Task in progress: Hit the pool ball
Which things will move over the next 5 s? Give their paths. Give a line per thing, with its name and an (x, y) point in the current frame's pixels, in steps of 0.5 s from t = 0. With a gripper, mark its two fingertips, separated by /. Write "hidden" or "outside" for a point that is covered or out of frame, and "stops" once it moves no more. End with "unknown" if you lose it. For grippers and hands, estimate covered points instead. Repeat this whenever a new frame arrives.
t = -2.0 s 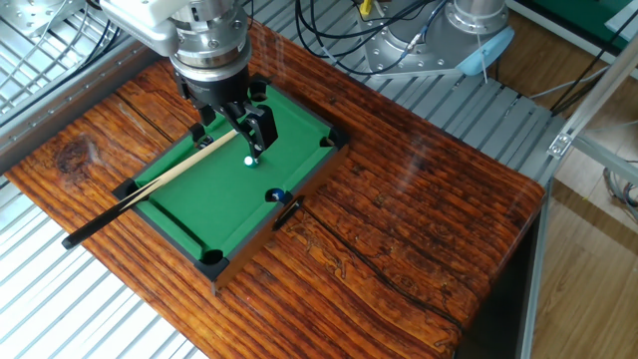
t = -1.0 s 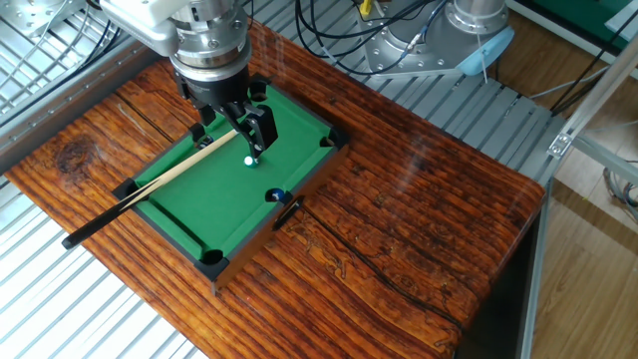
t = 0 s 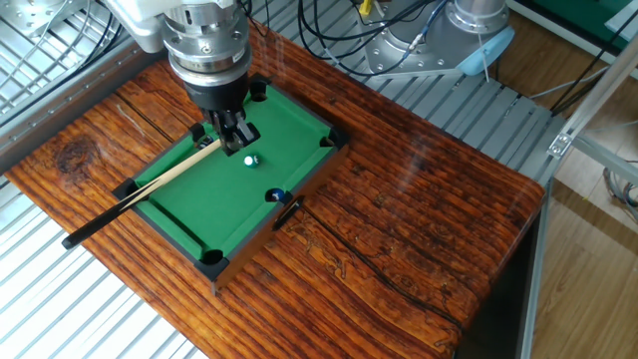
gripper: (230, 148)/(230, 148) (229, 148)/(228, 148) (226, 149)/(225, 148) (221, 149)/(221, 149) (222, 152)/(222, 152) (219, 155)/(219, 155) (220, 151)/(220, 151) (213, 153)/(213, 153) (198, 162)/(198, 161) (150, 178)/(141, 169) (125, 200)/(102, 179)

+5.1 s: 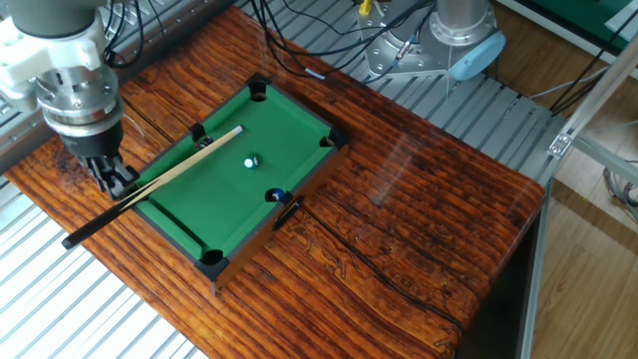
gripper: (125, 202)/(102, 181) (135, 209)/(116, 190) (136, 207)/(119, 189) (128, 213)/(113, 197) (127, 215)/(113, 200) (127, 216)/(114, 201) (128, 216)/(115, 203) (127, 215)/(118, 205) (126, 210)/(123, 207) stops

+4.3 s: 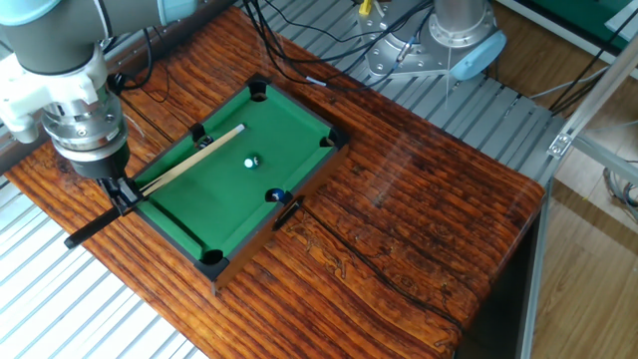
wooden pool cue with black handle: (155, 185) (153, 185) (152, 185) (151, 184) (150, 183) (167, 188) (190, 196) (212, 203) (221, 189) (231, 171) (237, 173)
gripper: (126, 210)/(123, 207) (125, 212)/(122, 209) (125, 213)/(122, 209) (125, 214)/(118, 207) (126, 213)/(119, 207) (132, 209)/(131, 209) (159, 220)/(158, 220) (191, 230)/(190, 230) (207, 229)/(207, 229) (224, 201)/(223, 201) (237, 200)/(236, 200)

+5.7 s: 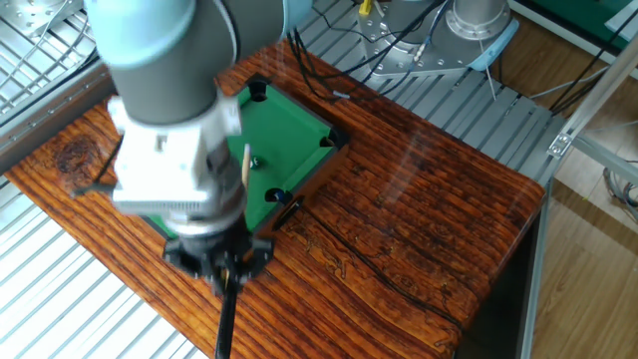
wooden pool cue with black handle: (234, 258) (238, 277) (238, 287) (228, 295) (224, 294) (226, 291) (232, 289) (242, 291) (240, 290) (238, 282) (234, 282)
gripper: (233, 285)/(232, 285) (240, 304)/(239, 304) (239, 315)/(238, 315) (225, 317)/(225, 317) (219, 315)/(219, 315) (223, 315)/(222, 315) (231, 312)/(230, 312) (251, 316)/(251, 316) (248, 315)/(248, 315) (239, 308)/(238, 308) (231, 307)/(231, 307)

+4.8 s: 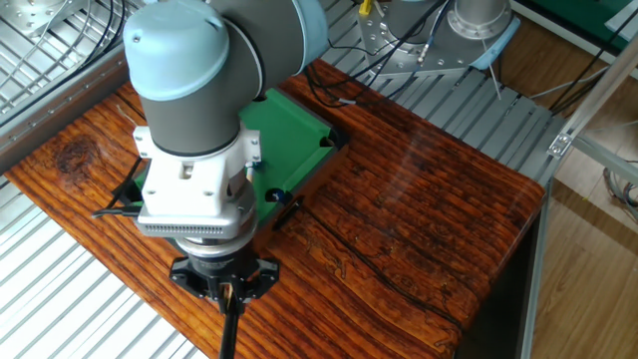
wooden pool cue with black handle: (236, 280) (230, 285) (229, 278) (236, 259) (239, 267) (245, 248) (247, 240) (247, 238) (249, 233) (254, 228) (261, 221)
green pool ball: (252, 161) (252, 161) (252, 161) (257, 154) hidden (261, 144) (262, 139) (263, 135) (262, 132) hidden hidden
gripper: (236, 306)/(236, 306) (229, 309)/(228, 309) (229, 303)/(228, 303) (234, 285)/(234, 285) (239, 296)/(239, 296) (244, 290)/(243, 290) (249, 263)/(248, 263) (248, 272)/(247, 272) (250, 273)/(249, 273) (257, 244)/(256, 244) (265, 256)/(264, 256)

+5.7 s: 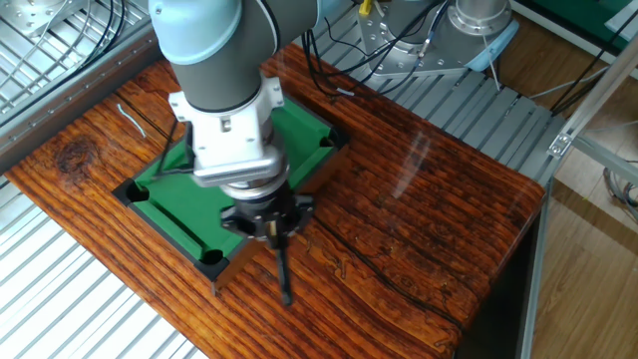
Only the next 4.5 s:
wooden pool cue with black handle: (272, 212) (296, 198) (305, 196) (307, 193) (302, 185) (293, 180) (298, 194) stops
gripper: (284, 241)/(283, 241) (314, 223)/(313, 224) (325, 219)/(325, 220) (327, 217)/(327, 217) (322, 210)/(322, 210) (311, 199)/(310, 199) (314, 215)/(313, 216) (319, 225)/(318, 225) (320, 223)/(319, 223) (321, 215)/(320, 216)

